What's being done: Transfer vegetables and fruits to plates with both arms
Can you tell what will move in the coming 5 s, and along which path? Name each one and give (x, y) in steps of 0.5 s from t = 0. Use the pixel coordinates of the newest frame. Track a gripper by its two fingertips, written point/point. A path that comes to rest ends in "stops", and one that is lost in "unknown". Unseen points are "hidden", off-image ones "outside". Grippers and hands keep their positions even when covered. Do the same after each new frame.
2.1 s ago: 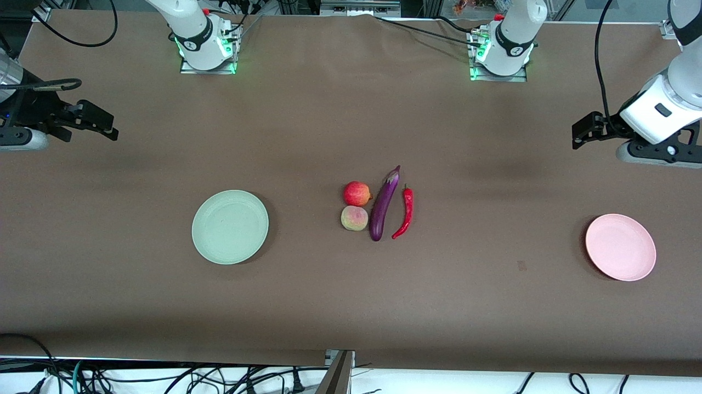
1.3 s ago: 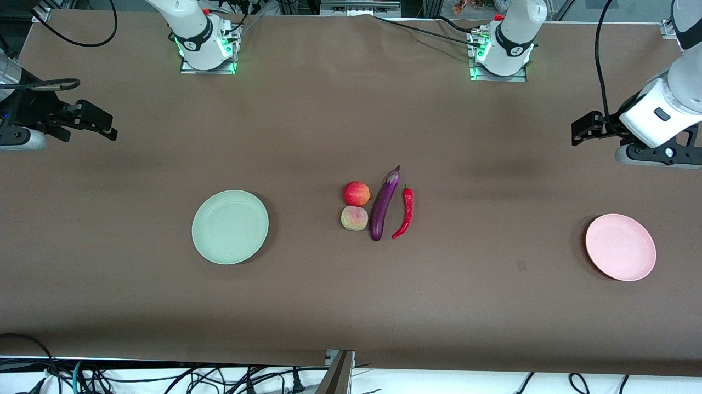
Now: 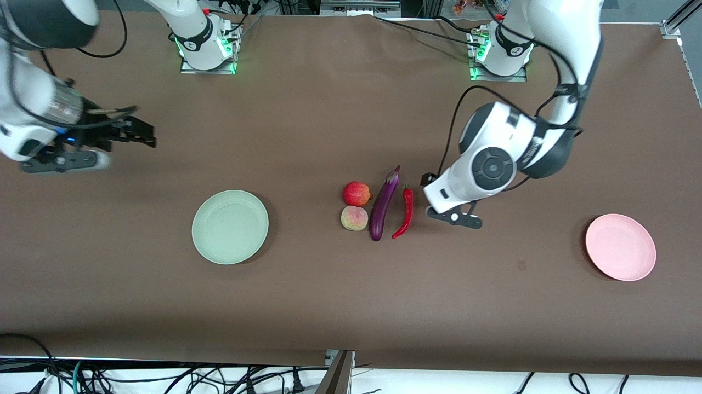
red round fruit: (356, 194) (356, 194) (356, 194) (356, 194) (356, 194) (356, 194) (356, 194) (342, 204) (289, 211) (249, 212) (217, 211)
red chili pepper: (406, 212) (406, 212) (406, 212) (440, 215) (523, 220) (588, 232) (620, 248) (627, 252) stops
robot's left gripper: (429, 186)/(461, 194) (399, 204)/(427, 211) (397, 206)/(414, 210) (424, 210)/(430, 211) (520, 218)/(526, 219) (618, 232)/(625, 235) (630, 244)/(646, 252) (608, 232)/(641, 250) (554, 201)/(584, 217) (438, 198)/(469, 202) (370, 193)/(399, 194)
robot's right gripper: (114, 148)/(154, 144) (203, 176)/(239, 174) (267, 191)/(300, 193) (308, 187)/(337, 194) (335, 184)/(363, 191) (344, 186)/(371, 192) (345, 189)/(368, 194) (337, 198)/(360, 203) (276, 200)/(303, 203) (206, 218)/(233, 217) (194, 223)/(225, 222)

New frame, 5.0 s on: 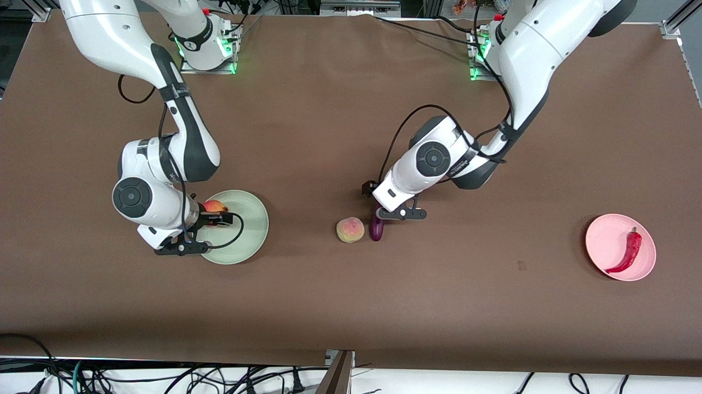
pale pink-yellow peach: (350, 230) (350, 230) (350, 230) (350, 230) (350, 230) (350, 230) (305, 236) (255, 240) (244, 225) stops
purple eggplant: (384, 204) (384, 204) (406, 211) (490, 219) (580, 216) (609, 224) (614, 228) stops
robot's left gripper: (370, 194)/(398, 195) (371, 197)/(397, 202) (391, 207)/(402, 208) (483, 216)/(495, 218) (580, 209)/(592, 214) (614, 218)/(624, 224) (610, 222)/(628, 232) (615, 205)/(646, 224) (606, 167)/(645, 186) (572, 144)/(616, 164) (579, 143)/(623, 155)
robot's right gripper: (195, 224)/(226, 222) (227, 218)/(258, 220) (301, 204)/(331, 212) (325, 221)/(353, 227) (336, 228)/(365, 231) (338, 230)/(363, 233) (305, 242)/(332, 244) (231, 240)/(259, 238) (223, 230)/(252, 230) (203, 214)/(238, 212) (146, 158)/(186, 157)

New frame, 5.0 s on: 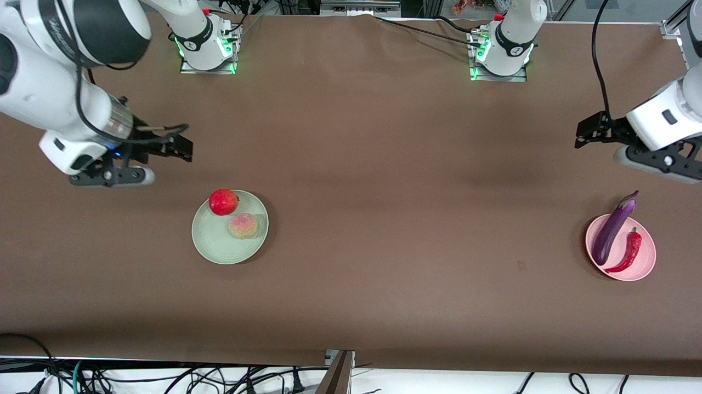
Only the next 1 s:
robot's left gripper: (578, 144)/(621, 157) (583, 132)/(628, 139) (582, 134)/(627, 140)
robot's right gripper: (149, 160)/(189, 159) (110, 155)/(151, 150) (98, 162)/(141, 157)

